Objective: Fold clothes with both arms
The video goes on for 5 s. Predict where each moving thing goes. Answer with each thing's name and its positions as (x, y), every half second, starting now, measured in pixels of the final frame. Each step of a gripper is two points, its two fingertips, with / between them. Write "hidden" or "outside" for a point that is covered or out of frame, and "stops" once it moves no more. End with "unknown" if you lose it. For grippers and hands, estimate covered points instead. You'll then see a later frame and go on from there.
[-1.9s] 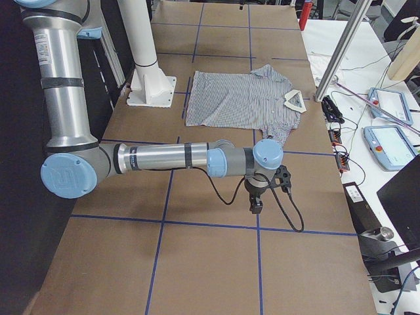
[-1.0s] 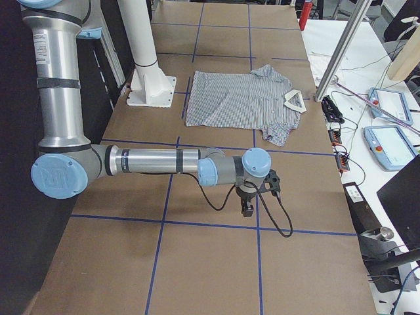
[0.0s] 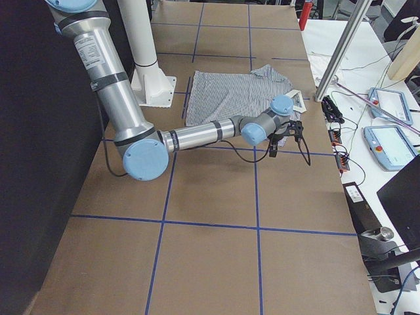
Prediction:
robot's left gripper: outside/(243, 0) outside outside outside outside outside outside (251, 8)/(248, 11) (257, 30)/(258, 34) (268, 55)/(270, 61) (267, 63)/(268, 68)
robot's right gripper: (272, 139)/(272, 155) (288, 134)/(284, 148) (286, 137)/(283, 149) (284, 143)/(282, 148) (281, 134)/(281, 134) (276, 113)/(276, 113) (278, 109)/(278, 110) (281, 100)/(278, 108) (272, 93)/(268, 106) (265, 94)/(261, 108) (264, 94)/(260, 108)

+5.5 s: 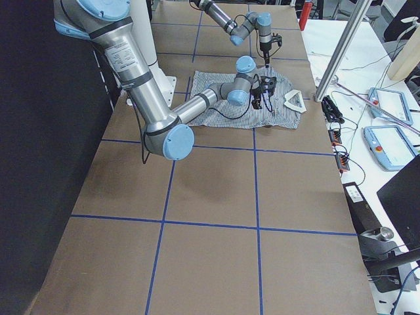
robot's left gripper: (266, 65)/(267, 69) (269, 66)/(269, 66) (270, 69)/(270, 69) (272, 78)/(272, 78) (267, 77)/(268, 79) (257, 67)/(257, 70) (257, 65)/(258, 69) (260, 64)/(261, 68) (261, 63)/(261, 67) (261, 62)/(262, 66) (258, 60)/(258, 63)
robot's right gripper: (264, 94)/(260, 108) (264, 94)/(261, 109) (264, 94)/(260, 109) (264, 96)/(260, 110) (261, 100)/(257, 114) (242, 98)/(236, 112) (217, 105)/(207, 116) (202, 114)/(192, 123) (197, 121)/(188, 128) (192, 123)/(188, 126) (188, 119)/(188, 120)

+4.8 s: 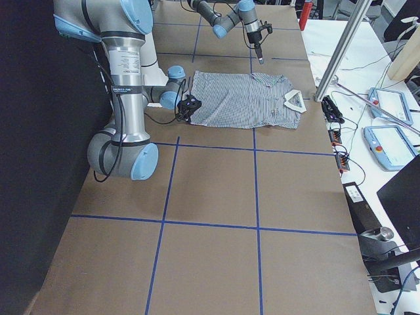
striped polo shirt: (243, 100) (243, 100) (241, 100) (241, 100) (241, 100) (241, 100) (242, 100) (245, 101) (248, 101) (251, 102) (254, 102)
robot's left gripper: (261, 61)/(262, 65) (243, 63)/(244, 66) (206, 73)/(208, 77) (200, 72)/(202, 77) (199, 71)/(201, 76) (198, 73)/(199, 76) (194, 73)/(194, 73) (185, 64)/(185, 64) (212, 59)/(212, 59) (245, 60)/(245, 61) (258, 66)/(258, 66)
robot's right gripper: (189, 123)/(189, 123) (187, 118)/(186, 118) (184, 116)/(184, 117) (184, 116)/(184, 117) (184, 116)/(184, 116) (184, 115)/(184, 115) (183, 115)/(183, 116) (180, 110)/(180, 111) (215, 110)/(215, 110) (258, 115)/(257, 115) (275, 119)/(275, 119)

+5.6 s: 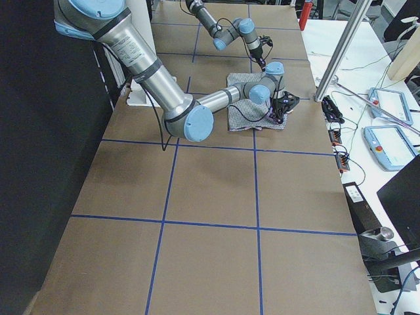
striped polo shirt: (257, 102) (257, 102) (257, 102) (257, 102) (257, 102) (253, 104) (246, 105) (237, 107) (226, 109) (214, 111) (212, 111)
robot's left gripper: (264, 72)/(264, 72) (272, 67)/(273, 68) (272, 65)/(274, 66) (270, 62)/(271, 64) (269, 62)/(271, 64) (269, 62)/(271, 64) (269, 62)/(271, 64) (261, 63)/(263, 64) (239, 66)/(241, 67) (225, 73)/(228, 76) (221, 76)/(223, 79)
robot's right gripper: (281, 123)/(280, 124) (284, 120)/(279, 125) (281, 117)/(274, 124) (254, 121)/(246, 128) (241, 124)/(233, 131) (236, 126)/(231, 131) (225, 127)/(225, 127) (195, 118)/(195, 118) (171, 109)/(171, 110) (177, 103)/(169, 109) (194, 96)/(182, 106)

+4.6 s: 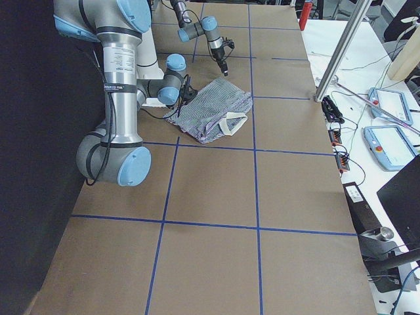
striped polo shirt: (212, 111) (212, 111) (212, 111) (213, 110) (221, 105) (234, 98) (238, 97) stops
robot's left gripper: (224, 74)/(227, 77) (219, 76)/(222, 80) (218, 78)/(220, 81) (221, 78)/(221, 78) (237, 71)/(238, 71) (269, 74)/(269, 74) (277, 74)/(277, 76) (261, 62)/(262, 64) (257, 59)/(257, 61) stops
robot's right gripper: (181, 100)/(172, 109) (195, 96)/(183, 106) (196, 96)/(184, 106) (196, 96)/(184, 107) (200, 97)/(188, 108) (224, 96)/(212, 107) (242, 92)/(231, 104) (248, 91)/(239, 103) (233, 90)/(227, 102) (220, 97)/(218, 108) (211, 99)/(213, 109)

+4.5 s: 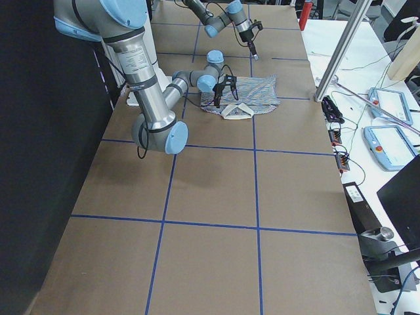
robot's left gripper: (256, 59)/(257, 61) (256, 59)/(257, 61) (255, 59)/(257, 62) (255, 60)/(257, 62) (255, 60)/(257, 62) (255, 60)/(257, 62) (255, 60)/(257, 62) (252, 56)/(253, 58) (249, 52)/(250, 53) stops
robot's right gripper: (221, 96)/(219, 108) (212, 99)/(213, 109) (209, 102)/(210, 106) (208, 104)/(208, 104) (206, 108)/(206, 108) (202, 109)/(202, 110) (212, 102)/(213, 111) (238, 98)/(240, 106) (252, 97)/(254, 106) (251, 98)/(253, 106) (247, 100)/(249, 108)

